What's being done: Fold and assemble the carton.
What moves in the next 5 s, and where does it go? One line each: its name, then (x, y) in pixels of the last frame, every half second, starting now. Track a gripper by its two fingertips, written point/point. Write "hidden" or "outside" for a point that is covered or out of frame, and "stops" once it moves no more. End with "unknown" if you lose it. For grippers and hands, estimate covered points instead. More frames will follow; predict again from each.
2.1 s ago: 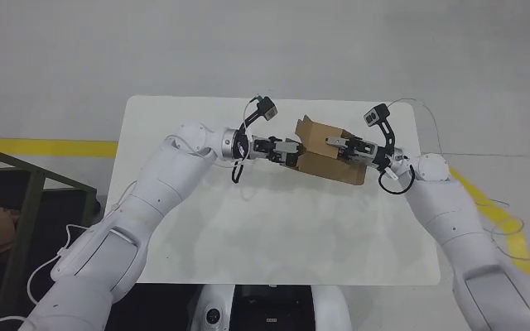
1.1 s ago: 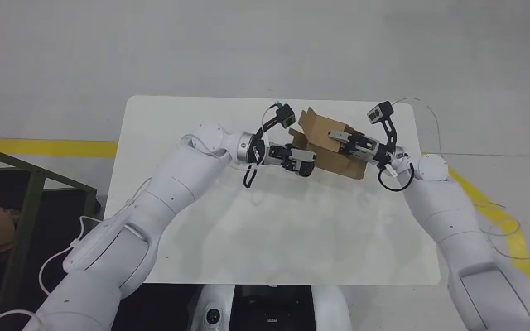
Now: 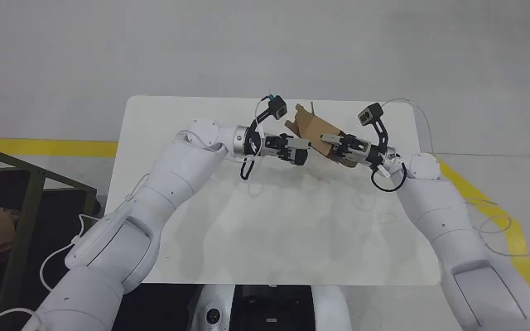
brown cardboard carton: (321, 137) (322, 139) (327, 142) (327, 144) (323, 147) (319, 149) (315, 152) (317, 151) (324, 146) (326, 145) (326, 150)
robot's left gripper: (307, 156)/(309, 144) (307, 157)/(310, 146) (306, 158)/(307, 146) (279, 146)/(278, 134) (279, 149)/(277, 136) (291, 146)/(288, 133) (292, 144)/(289, 132) (292, 143)/(289, 131) (290, 143)/(288, 131) (291, 142)/(292, 136) (290, 130)/(293, 148)
robot's right gripper: (320, 137)/(320, 137) (319, 137)/(319, 137) (327, 131)/(327, 132) (326, 139)/(326, 139) (319, 143)/(319, 143) (313, 146)/(313, 147) (311, 148)/(311, 148) (309, 150)/(308, 150) (321, 137)/(320, 137) (327, 135)/(327, 135) (326, 140)/(326, 140)

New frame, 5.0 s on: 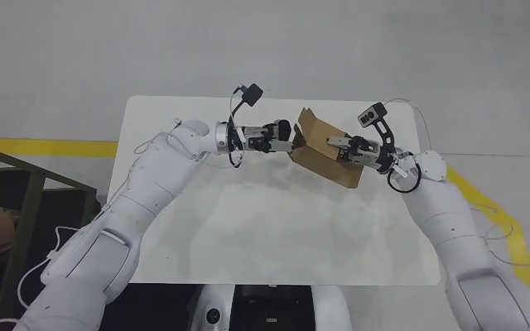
brown cardboard carton: (326, 150) (327, 151) (328, 154) (329, 158) (328, 162) (328, 163) (327, 162) stops
robot's left gripper: (290, 130)/(293, 148) (289, 128)/(289, 150) (287, 125)/(288, 152) (282, 135)/(287, 173) (283, 129)/(287, 178) (277, 136)/(274, 188) (280, 139)/(278, 191) (291, 155)/(284, 208) (299, 160)/(290, 214) (302, 157)/(293, 210) (302, 152)/(293, 205)
robot's right gripper: (326, 140)/(326, 140) (328, 140)/(328, 140) (327, 144)/(326, 144) (331, 148)/(331, 148) (329, 152)/(328, 152) (329, 154)/(329, 154) (328, 153)/(328, 153) (324, 155)/(324, 156) (321, 159)/(321, 159) stops

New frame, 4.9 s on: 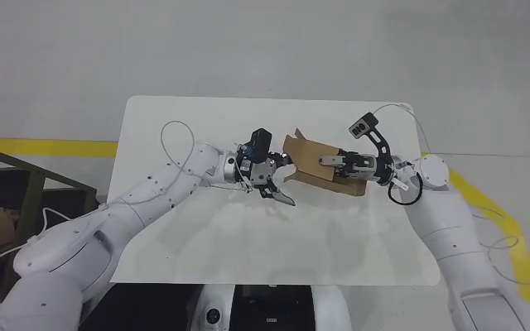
robot's left gripper: (302, 154)/(293, 206) (302, 151)/(295, 203) (298, 147)/(293, 194) (301, 156)/(300, 175) (300, 158)/(299, 174) (300, 158)/(299, 174) (293, 154)/(293, 166) (297, 153)/(297, 164) (299, 153)/(299, 169) (301, 155)/(301, 170) (281, 134)/(283, 149)

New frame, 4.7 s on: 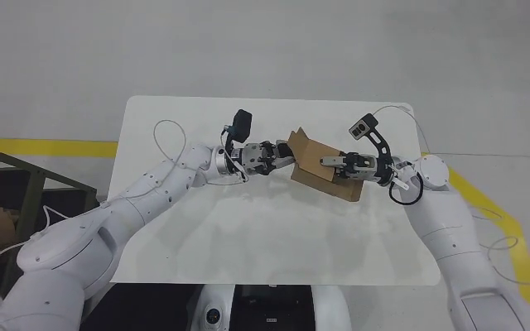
brown cardboard carton: (325, 166) (319, 173) (314, 181) (310, 186) (311, 186) stops
robot's left gripper: (295, 148)/(296, 162) (271, 119)/(276, 146) (271, 112)/(280, 143) (278, 129)/(286, 152) (274, 138)/(276, 140) (280, 155)/(283, 155) (283, 164)/(282, 164) (287, 172)/(287, 175) (292, 169)/(292, 173) (292, 169)/(292, 173) (291, 166)/(296, 171)
robot's right gripper: (320, 161)/(320, 161) (314, 171)/(314, 172) (305, 182)/(305, 182) (307, 182)/(307, 182) (306, 187)/(306, 187) (308, 186)/(308, 186) (310, 180)/(310, 180) stops

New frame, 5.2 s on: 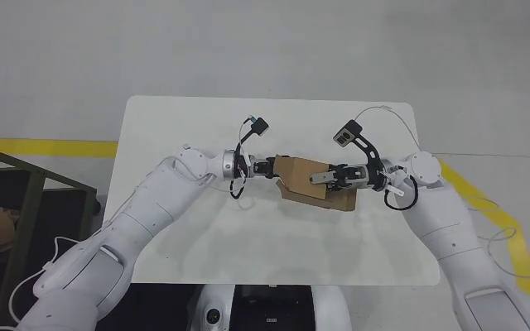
brown cardboard carton: (314, 184) (319, 178) (319, 177) (318, 177) (320, 175) stops
robot's left gripper: (292, 166)/(296, 171) (282, 167)/(283, 169) (278, 174)/(280, 178) (286, 172)/(292, 180) (285, 169)/(291, 177) (271, 165)/(270, 169) (272, 161)/(277, 169) (271, 162)/(280, 164) (269, 168)/(276, 165) (273, 165)/(277, 159) (281, 170)/(285, 164)
robot's right gripper: (310, 180)/(309, 180) (314, 173)/(314, 173) (318, 168)/(317, 168) (312, 174)/(312, 174) (313, 172)/(313, 172) (316, 167)/(316, 167) stops

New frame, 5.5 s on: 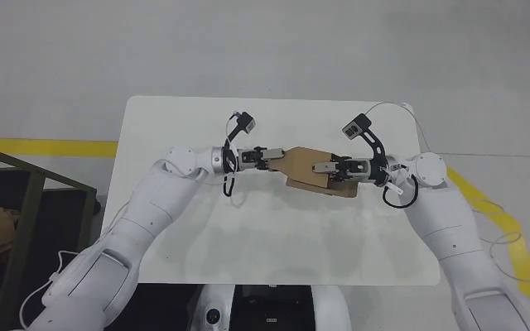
brown cardboard carton: (316, 171) (320, 172) (321, 173) (320, 172) (321, 173) (319, 177) (311, 180) (300, 182) (290, 184) (286, 185) (286, 185)
robot's left gripper: (283, 161)/(283, 152) (285, 164)/(287, 155) (287, 170)/(292, 166) (291, 171)/(296, 167) (285, 163)/(289, 159) (262, 129)/(264, 147) (248, 122)/(260, 159) (249, 129)/(260, 167) (249, 129)/(260, 167) (249, 141)/(261, 180) (242, 146)/(253, 191)
robot's right gripper: (312, 168)/(312, 168) (313, 167)/(313, 168) (312, 167)/(312, 167) (311, 168)/(311, 168) (312, 168)/(312, 168) (307, 169)/(307, 169) (289, 178)/(289, 178) (272, 185)/(273, 185) (273, 169)/(284, 183) (298, 163)/(305, 171) (308, 159)/(311, 161)

